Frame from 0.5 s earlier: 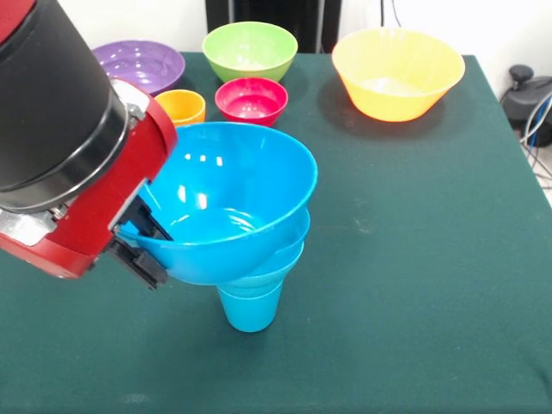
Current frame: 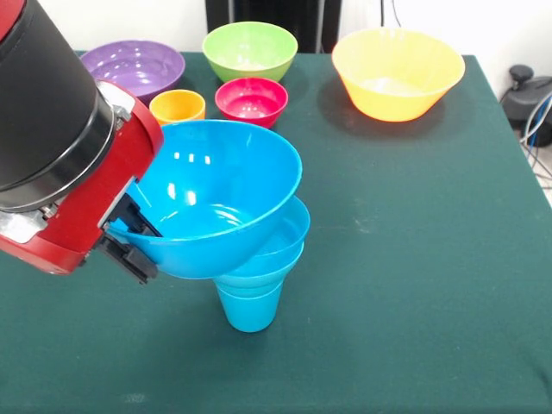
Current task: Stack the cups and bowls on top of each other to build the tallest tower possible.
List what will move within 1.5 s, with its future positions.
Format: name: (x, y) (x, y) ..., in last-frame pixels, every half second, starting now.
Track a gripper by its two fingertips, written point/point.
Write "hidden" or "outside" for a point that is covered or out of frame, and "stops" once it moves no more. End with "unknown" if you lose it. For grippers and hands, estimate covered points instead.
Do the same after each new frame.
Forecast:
large blue bowl: (204, 198) (198, 195) (192, 183) (194, 170)
gripper: (163, 257)/(163, 257) (157, 255)/(157, 255) (152, 241)/(152, 241) (151, 226)/(151, 226)

